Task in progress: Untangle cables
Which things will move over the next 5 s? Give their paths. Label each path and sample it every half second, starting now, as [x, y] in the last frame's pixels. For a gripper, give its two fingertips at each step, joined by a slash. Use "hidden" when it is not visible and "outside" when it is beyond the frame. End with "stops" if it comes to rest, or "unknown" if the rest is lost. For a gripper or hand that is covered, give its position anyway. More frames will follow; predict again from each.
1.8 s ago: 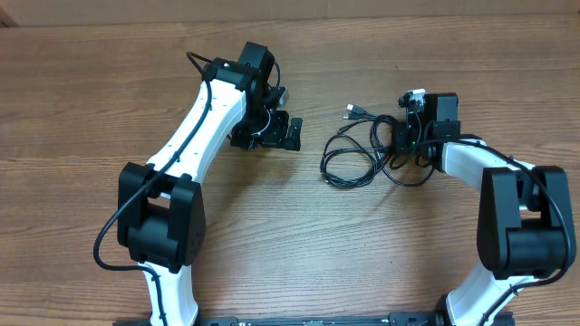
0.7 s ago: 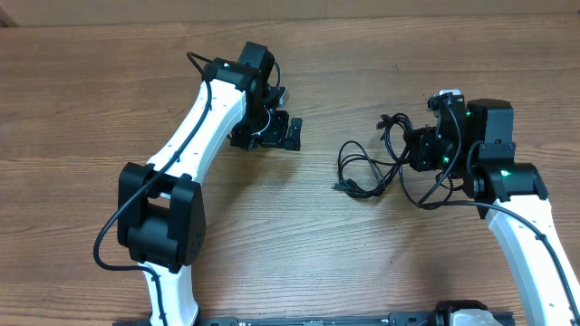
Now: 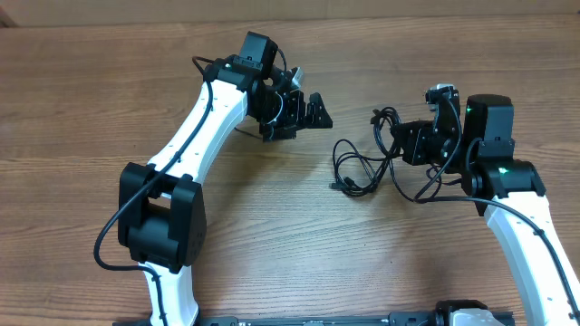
thin black cable: [386, 166] [377, 154] [372, 156] [361, 161] [343, 171] [317, 180] [308, 182] [312, 183] stops
black USB cable with silver plug: [368, 158] [360, 147] [356, 149] [345, 155] [324, 166] [298, 179] [292, 182] [298, 183] stops
black USB cable with teal plug: [370, 159] [362, 149] [358, 151] [347, 157] [326, 168] [300, 181] [294, 184] [300, 185] stops
robot's left gripper: [297, 134]/[331, 123] [324, 132]/[358, 121] [334, 131]/[368, 119] [346, 125]/[349, 124] [340, 132]/[340, 132] [289, 143]/[289, 143] [294, 146]/[294, 146] [300, 152]/[303, 152] [291, 154]/[306, 152] [287, 158]/[328, 152] [282, 170]/[320, 154]
robot's right gripper: [393, 131]/[393, 131] [381, 116]/[381, 116] [375, 117]/[375, 117] [371, 120]/[371, 120] [376, 135]/[376, 135] [402, 158]/[402, 158] [370, 154]/[396, 151] [331, 166]/[354, 155] [325, 165]/[349, 152] [359, 154]/[396, 151] [384, 150]/[423, 154]

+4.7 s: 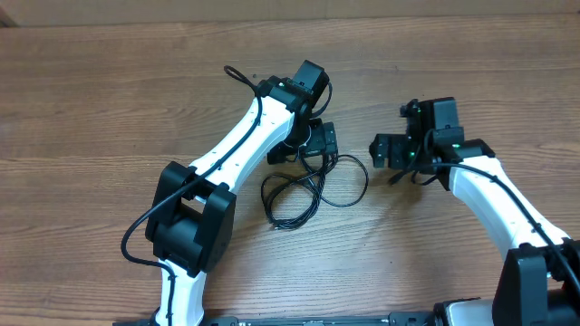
robot's left gripper: [286, 160]/[327, 151] [287, 170]/[319, 154] [287, 166]/[313, 150] [284, 169]/[308, 154] [287, 166]/[304, 155] [288, 165]/[303, 155] [287, 166]/[302, 158] [286, 170]/[296, 164] [295, 163]/[295, 163] [310, 166]/[310, 166] [318, 159]/[318, 159]
robot's right gripper: [373, 151]/[412, 152] [387, 151]/[426, 155] [388, 159]/[424, 163] [388, 162]/[422, 165] [388, 162]/[418, 165] [390, 162]/[415, 165] [389, 161]/[413, 164] [388, 161]/[413, 164] [379, 167]/[402, 169] [361, 173]/[384, 168] [345, 176]/[362, 167]

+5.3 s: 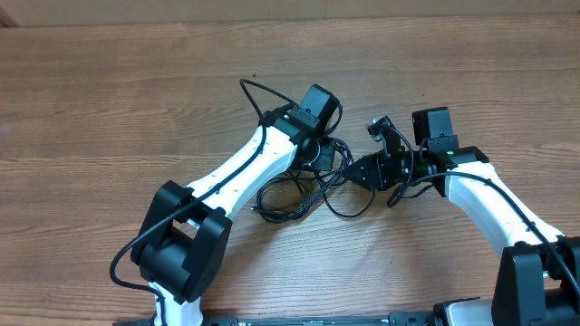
thin black cable: [324, 184] [330, 187] [330, 187] [322, 189] [321, 193] [301, 187] [313, 186] [324, 189] [332, 191] [336, 193] [331, 196]
black USB cable with silver plug: [304, 184] [310, 187] [311, 187] [300, 190] [294, 200] [283, 195] [293, 190] [305, 193] [314, 194] [320, 197] [312, 203]
black USB cable with teal plug: [305, 186] [312, 188] [313, 188] [302, 192] [295, 202] [285, 197] [295, 192] [307, 195] [316, 196] [322, 199] [314, 205]
robot's left gripper: [318, 161]/[319, 161] [326, 163]/[326, 164] [328, 163]/[328, 163] [303, 163]/[303, 163] [277, 175]/[277, 174] [276, 159]/[276, 159] [306, 157]/[306, 157] [324, 160]/[324, 160] [328, 162]/[328, 162] [334, 161]/[334, 161] [303, 170]/[303, 170]
robot's right gripper: [345, 174]/[356, 168] [346, 173]/[356, 168] [352, 174]/[352, 174] [347, 180]/[347, 180] [345, 179]/[345, 179] [337, 179]/[361, 169] [333, 177]/[356, 165] [331, 178]/[355, 166] [340, 168]/[359, 159] [352, 163]/[352, 163] [343, 175]/[343, 175]

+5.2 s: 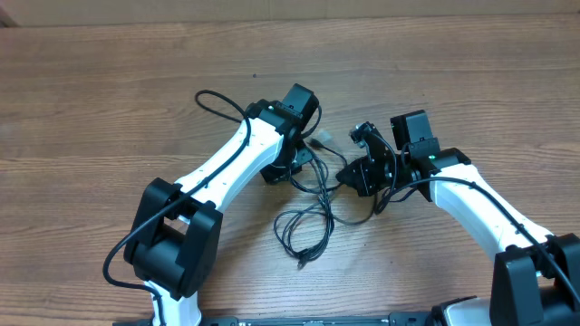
thin black cable: [326, 197] [317, 190] [333, 194] [340, 198] [343, 200] [342, 201] [339, 199] [340, 196] [345, 197] [348, 198] [350, 197]
black USB cable with silver plug: [306, 206] [303, 199] [317, 199] [326, 202] [329, 204] [328, 205] [326, 203] [329, 201] [336, 203] stops
black USB cable with teal plug: [308, 207] [304, 201] [319, 201] [328, 204] [331, 206] [329, 207] [328, 204] [331, 202] [337, 205] stops
robot's left gripper: [285, 171]/[285, 171] [282, 165]/[282, 164] [314, 161]/[314, 161] [330, 163]/[331, 163] [335, 164]/[335, 164] [336, 164]/[336, 164] [307, 164]/[307, 164] [336, 160]/[337, 160] stops
robot's right gripper: [339, 178]/[339, 178] [332, 179]/[357, 171] [331, 175]/[358, 161] [338, 175]/[355, 162] [343, 174]/[356, 164] [352, 168]/[352, 168] [354, 184]/[355, 184] [339, 170]/[361, 157] [347, 164]/[364, 155] [356, 159]/[357, 159] [360, 159]/[361, 159]

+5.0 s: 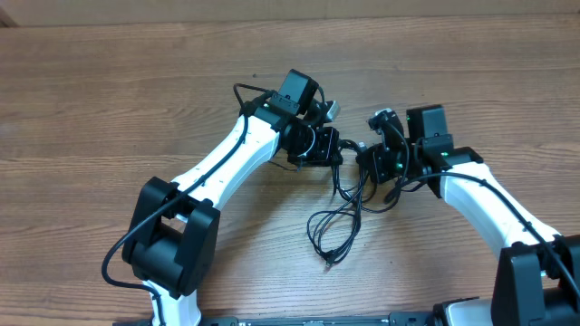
thin black cable: [350, 197] [352, 198] [350, 192] [345, 178] [297, 138] [282, 127] [290, 132] [298, 135] [311, 131] [328, 127] [333, 129]
black USB cable with silver plug: [339, 205] [337, 205] [333, 197] [333, 184] [300, 143] [288, 132] [295, 136] [301, 138] [308, 144] [302, 149] [285, 148]
black USB cable with teal plug: [341, 206] [339, 206] [334, 199] [334, 186] [302, 145] [290, 133] [296, 137] [302, 140] [311, 140] [314, 143] [305, 149]
robot's left gripper: [340, 160]/[341, 160] [325, 163]/[325, 163] [316, 160]/[316, 160] [320, 151]/[320, 151] [283, 103]/[284, 103] [270, 97]/[270, 97] [281, 97]/[281, 97] [294, 103]/[295, 103] [306, 112]/[306, 112] [241, 131]/[241, 131] [186, 133]/[186, 133]
robot's right gripper: [360, 159]/[361, 159] [365, 160]/[365, 160] [373, 161]/[382, 160] [367, 169]/[393, 166] [369, 169]/[396, 167] [368, 164]/[395, 160] [329, 160]/[351, 141] [313, 165]/[334, 145] [330, 152]/[330, 152] [378, 143]/[378, 143] [389, 145]/[389, 145]

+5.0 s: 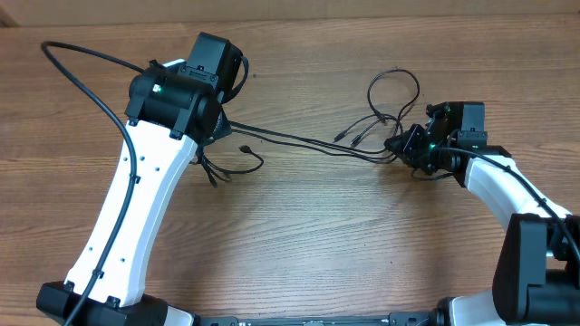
thin black cable: [333, 129] [339, 129] [343, 145] [342, 144] [342, 144] [342, 144] [342, 144] [323, 127] [268, 106] [238, 105] [244, 106]
black USB cable with silver plug: [285, 148] [279, 142] [274, 160] [266, 157] stops
black USB cable with teal plug: [305, 149] [331, 168] [326, 170] [326, 170] [326, 170] [326, 170] [326, 170] [323, 173] stops
robot's left gripper: [186, 133]/[186, 133] [178, 123]/[188, 118] [163, 127]/[197, 114] [182, 121]/[232, 112] [201, 124]/[251, 119] [219, 152]/[259, 145] [241, 166]/[242, 166] [223, 130]/[224, 130] [161, 25]/[162, 25] [175, 28]/[175, 28] [216, 45]/[216, 45]
robot's right gripper: [389, 145]/[389, 145] [395, 144]/[395, 144] [391, 136]/[418, 157] [389, 140]/[417, 161] [387, 148]/[416, 167] [387, 148]/[416, 167] [387, 148]/[416, 166] [387, 148]/[416, 166] [386, 146]/[415, 164] [346, 126]/[367, 113] [268, 142]/[288, 108]

